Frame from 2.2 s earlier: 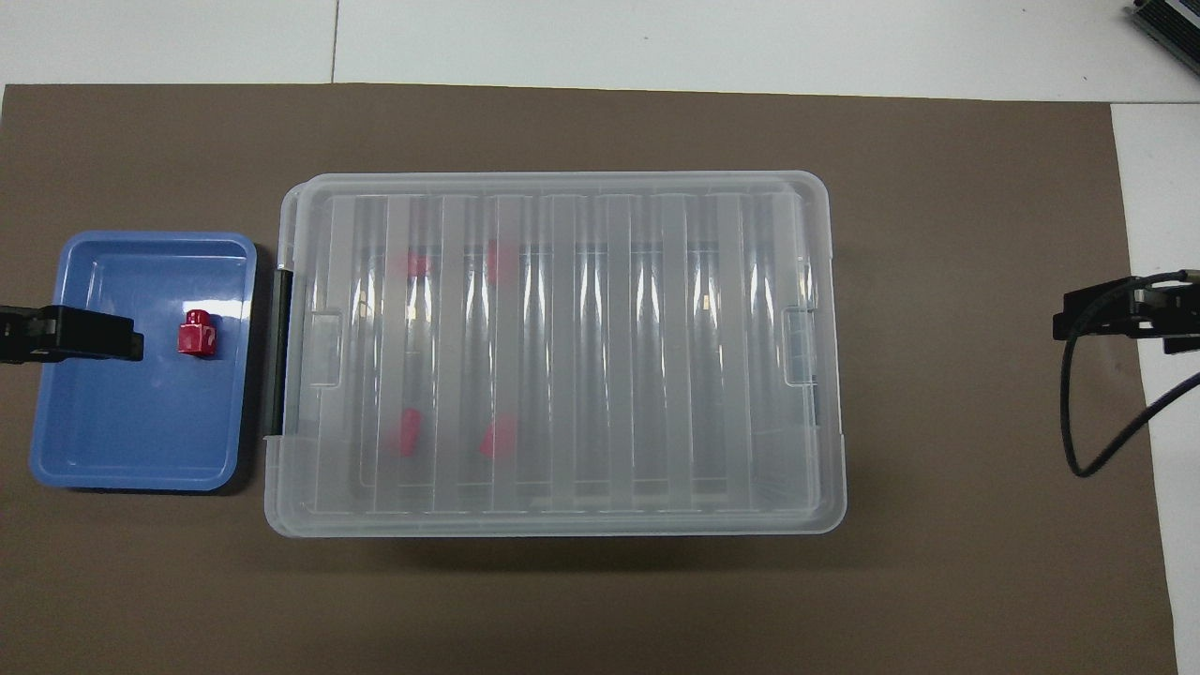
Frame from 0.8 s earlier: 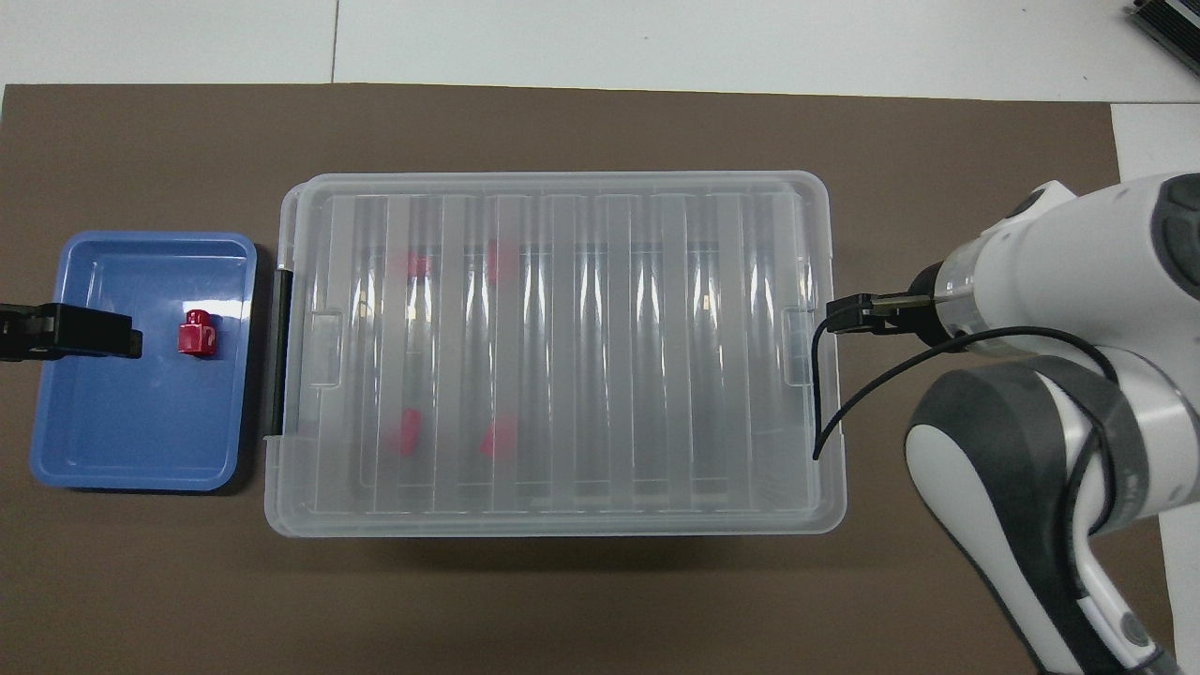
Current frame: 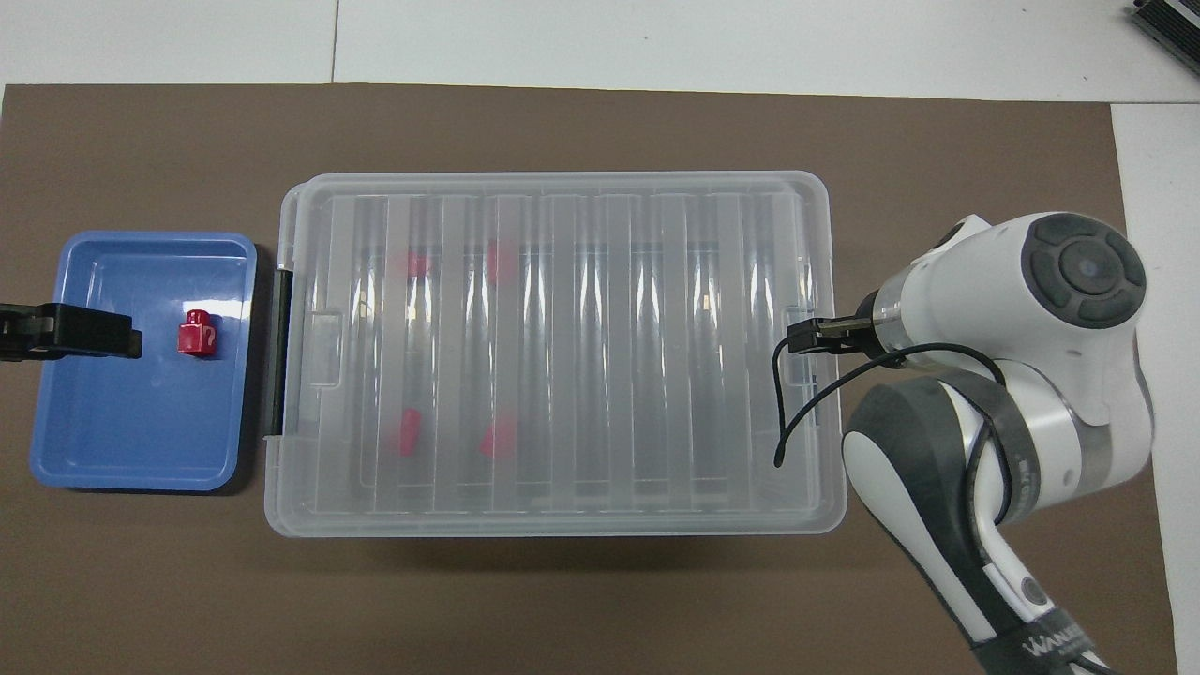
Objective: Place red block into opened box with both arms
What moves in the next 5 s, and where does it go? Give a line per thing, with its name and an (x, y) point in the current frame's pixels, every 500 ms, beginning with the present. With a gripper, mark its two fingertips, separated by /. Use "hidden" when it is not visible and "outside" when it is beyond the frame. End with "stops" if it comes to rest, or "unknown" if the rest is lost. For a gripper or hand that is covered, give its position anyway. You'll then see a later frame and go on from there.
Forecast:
clear plastic lid: (561, 351) (561, 351) (561, 351) (574, 350) (592, 349) (613, 349) (638, 349) (661, 349) (676, 348) (689, 347) (699, 347)
robot's left gripper: (126, 342)/(14, 346) (126, 342)/(14, 346) (126, 342)/(14, 346) (126, 342)/(14, 346) (126, 342)/(14, 346) (126, 342)/(14, 346) (126, 342)/(14, 346) (126, 343)/(14, 347) (124, 342)/(11, 348) (83, 333)/outside (110, 324)/(13, 337)
robot's right gripper: (883, 341)/(806, 344) (881, 349)/(805, 352) (885, 348)/(809, 350) (902, 343)/(826, 346) (922, 340)/(845, 342) (939, 337)/(862, 337) (967, 335)/(889, 332) (991, 334)/(913, 330) (1005, 335)/(927, 329) (1017, 335)/(939, 330) (1027, 336)/(949, 331)

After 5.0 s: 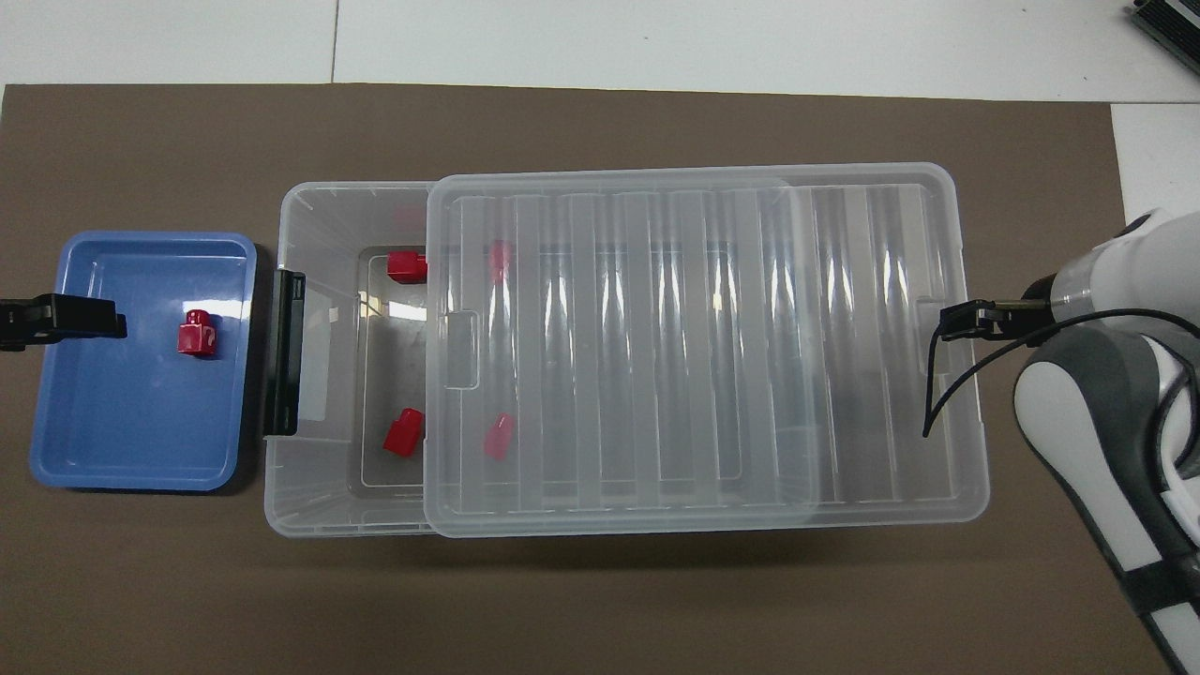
clear plastic lid: (699, 347) (713, 347) (717, 347) (722, 347) (733, 347) (741, 347) stops
red block: (197, 334) (197, 334) (197, 334) (197, 334) (197, 334) (197, 334) (189, 336) (166, 328) (137, 312) (191, 304) (282, 304)
robot's left gripper: (110, 324)/(13, 338) (137, 316)/(55, 319) (168, 323)/(93, 326) (200, 319)/(130, 325) (207, 317)/(139, 324) (209, 318)/(149, 324) (195, 321)/(170, 322) (183, 313)/(156, 314) (132, 296)/(101, 297) (202, 278)/(168, 284) (285, 275)/(253, 285)
robot's right gripper: (1027, 336)/(949, 331) (1043, 336)/(964, 331) (1045, 336)/(967, 331) (1051, 337)/(972, 332) (1065, 337)/(985, 333) (1071, 338)/(991, 335) (1078, 337)/(998, 334) (1104, 323)/(1018, 319) (1175, 330)/(1074, 327) (1186, 342)/(1082, 334) (1180, 345)/(1076, 337)

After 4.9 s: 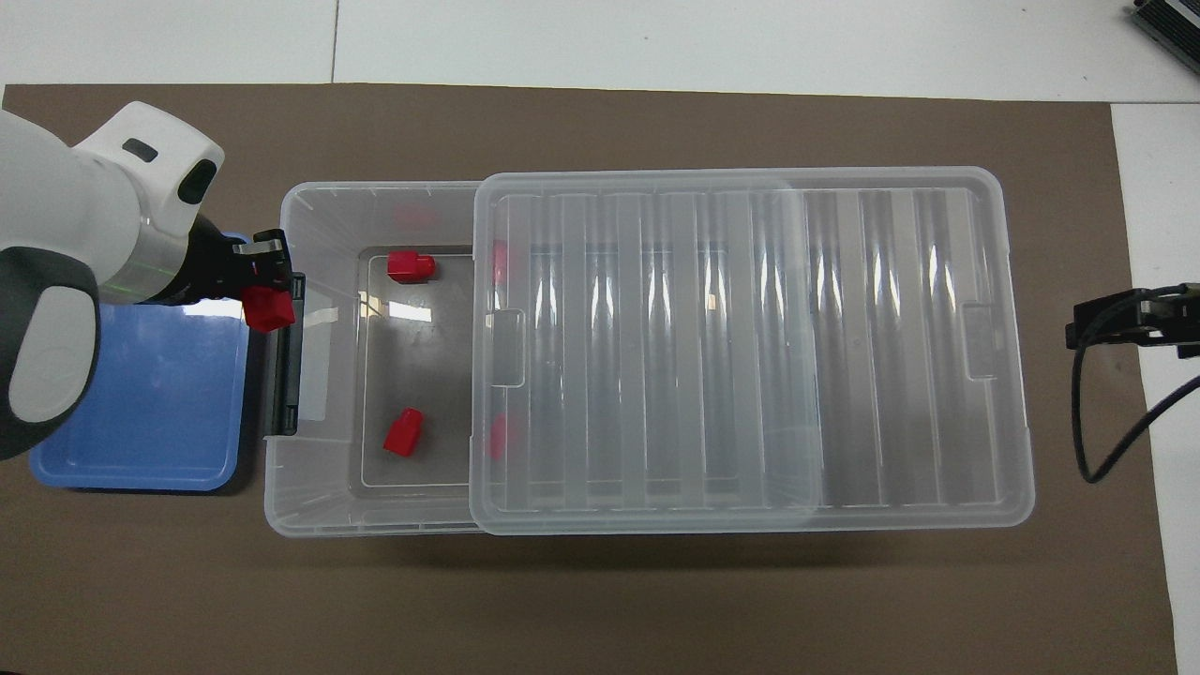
red block: (266, 304) (363, 308) (386, 323) (394, 331) (405, 336) stops
robot's left gripper: (275, 278)/(242, 287) (373, 282)/(344, 293) (390, 299)/(363, 308) (396, 308)/(371, 317) (411, 314)/(388, 323) (417, 315)/(394, 324) (418, 319)/(394, 327) (417, 319)/(393, 327) (432, 312)/(371, 333) (432, 307)/(368, 329) (415, 301)/(346, 324)

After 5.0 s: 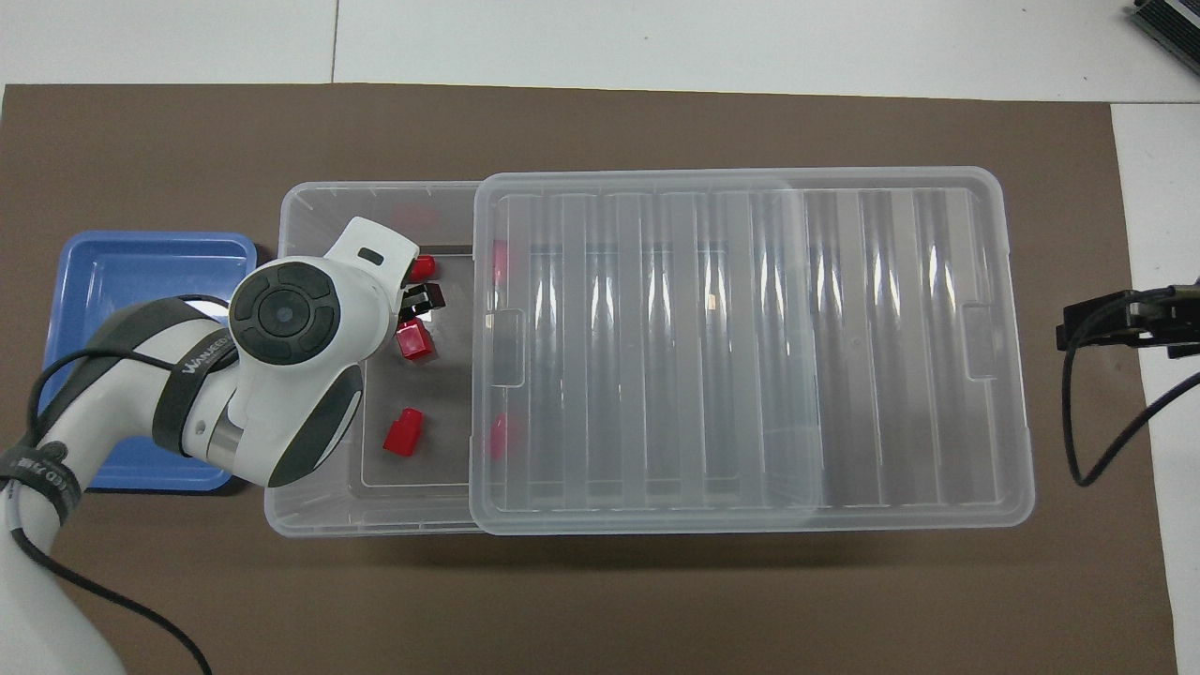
clear plastic lid: (744, 349) (744, 349) (744, 349) (744, 349) (744, 349) (744, 349) (744, 349) (744, 349) (744, 349) (737, 349) (701, 349)
robot's left gripper: (415, 301)/(346, 324) (387, 307)/(309, 329) (295, 310)/(200, 327) (103, 343)/outside (38, 355)/outside (41, 355)/outside (57, 388)/outside (45, 382)/outside (77, 378)/outside (99, 379)/outside (111, 380)/outside
robot's right gripper: (1170, 344)/(1067, 337) (1170, 344)/(1067, 337) (1170, 344)/(1067, 338) (1169, 345)/(1066, 338) (1168, 345)/(1065, 339) (1165, 326)/(1069, 324) (1129, 322)/(1118, 323) (1068, 309)/(1067, 309) (1031, 302)/(1030, 302) (1006, 300)/(1005, 300) (968, 300)/(967, 300)

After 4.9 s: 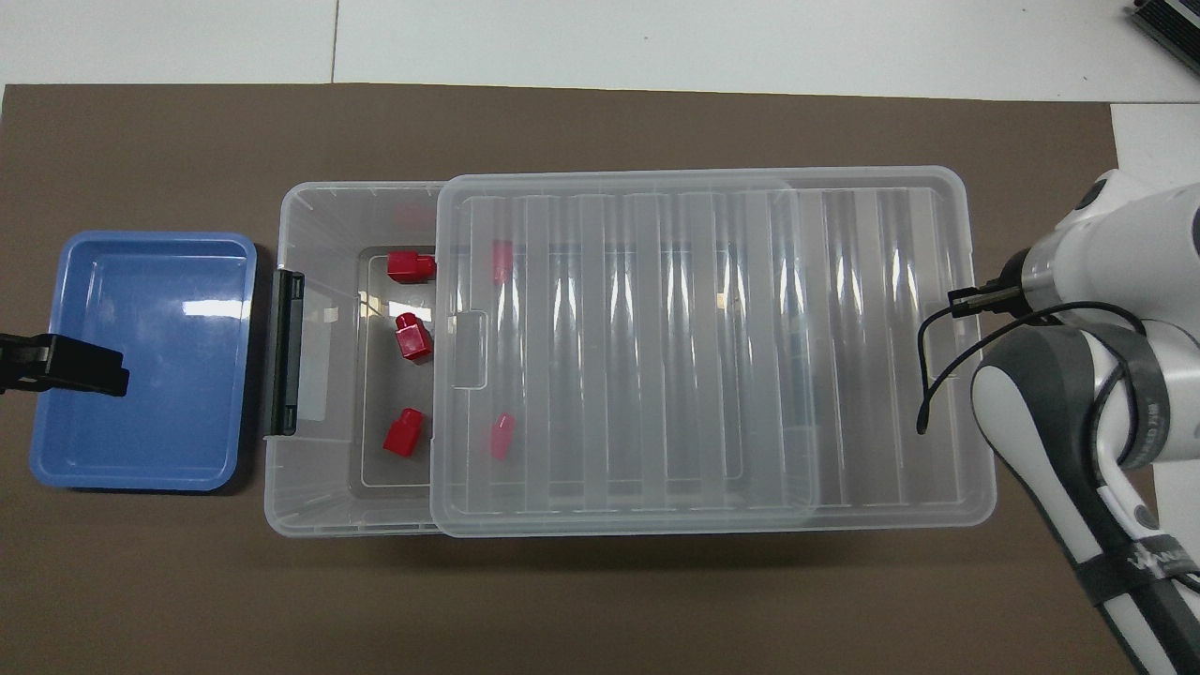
clear plastic lid: (707, 349) (664, 351) (624, 351) (595, 351) (576, 351) (566, 351) stops
robot's right gripper: (975, 300)/(974, 300) (935, 301)/(935, 302) (896, 308)/(895, 308) (865, 313)/(864, 313) (853, 315)/(852, 315) (840, 318)/(840, 318) (840, 318)/(840, 318) (852, 318)/(838, 319) (989, 310)/(909, 315) (1088, 320)/(992, 316) (1172, 349)/(1070, 335)

